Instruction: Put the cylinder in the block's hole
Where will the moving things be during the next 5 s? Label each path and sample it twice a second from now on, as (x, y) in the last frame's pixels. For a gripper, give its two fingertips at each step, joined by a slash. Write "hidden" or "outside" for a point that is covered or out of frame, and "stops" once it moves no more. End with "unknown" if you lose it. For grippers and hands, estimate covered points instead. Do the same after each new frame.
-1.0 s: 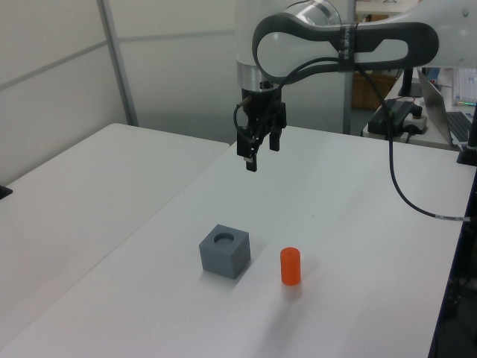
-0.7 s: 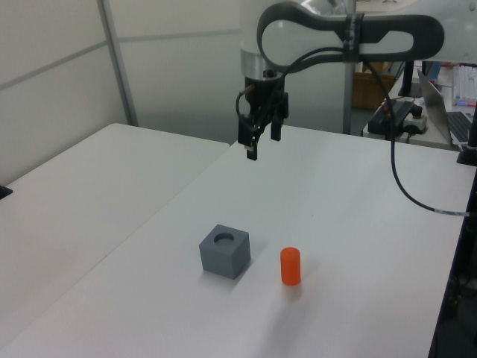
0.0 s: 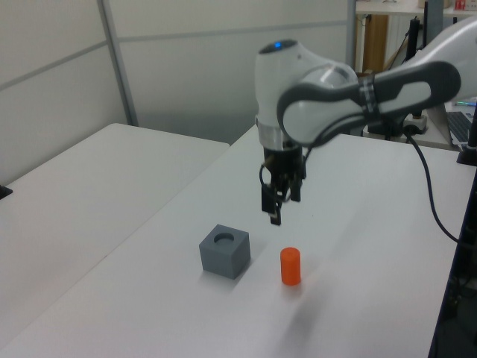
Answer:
orange cylinder: (291, 266) (291, 266) (291, 266) (293, 265) (281, 241) (250, 221) (231, 225) (226, 224) stops
gripper: (295, 201)/(276, 223) (303, 237)/(286, 260) (298, 252)/(282, 275) (298, 256)/(290, 269) (293, 236)/(285, 248) (251, 208)/(242, 219) (236, 217)/(227, 228) (232, 215)/(222, 226) (227, 220)/(218, 231) (227, 220)/(218, 231) (231, 219)/(221, 230)

